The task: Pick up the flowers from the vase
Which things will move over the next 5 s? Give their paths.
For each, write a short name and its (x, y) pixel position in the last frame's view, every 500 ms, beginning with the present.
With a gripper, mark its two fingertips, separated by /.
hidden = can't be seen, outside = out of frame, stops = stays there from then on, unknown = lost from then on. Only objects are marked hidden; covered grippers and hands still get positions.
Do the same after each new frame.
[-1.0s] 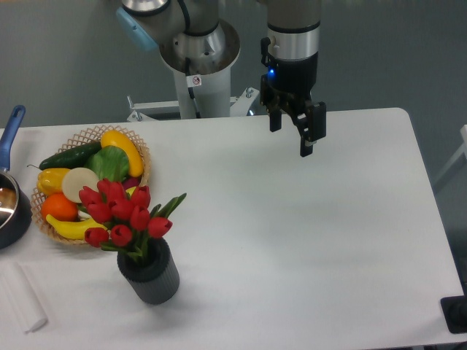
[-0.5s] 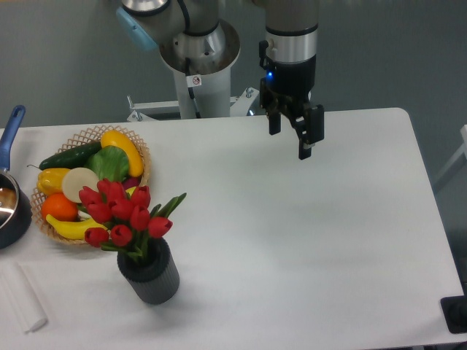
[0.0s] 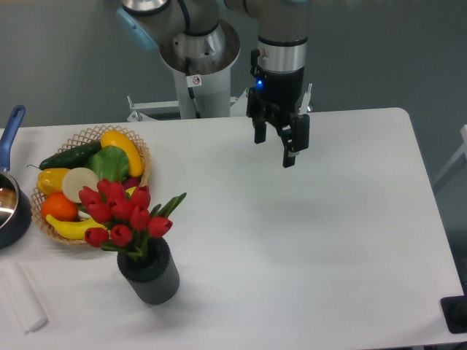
gripper: (285, 166)/(259, 144) (275, 176)/(243, 155) (226, 209)/(195, 182) (197, 221)/(164, 191) (178, 234)/(149, 201) (172, 238)/(144, 205) (156, 253)/(130, 217) (149, 256)/(125, 220) (143, 254)/(126, 229) (138, 250)/(128, 235) (140, 250)/(131, 236)

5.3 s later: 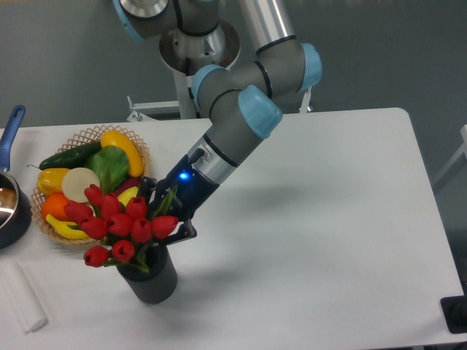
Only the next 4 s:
red tulip bouquet: (123, 228) (125, 221) (128, 211) (133, 195) (133, 187) (138, 179) (146, 173) (162, 168) (177, 164)
gripper: (140, 250)/(130, 236) (143, 244)/(131, 229) (145, 235)/(133, 221) (147, 223)/(133, 208) (140, 216)/(127, 201) (147, 213)/(133, 197) (157, 209)/(141, 194) (170, 203)/(154, 187) (192, 200)/(175, 185)

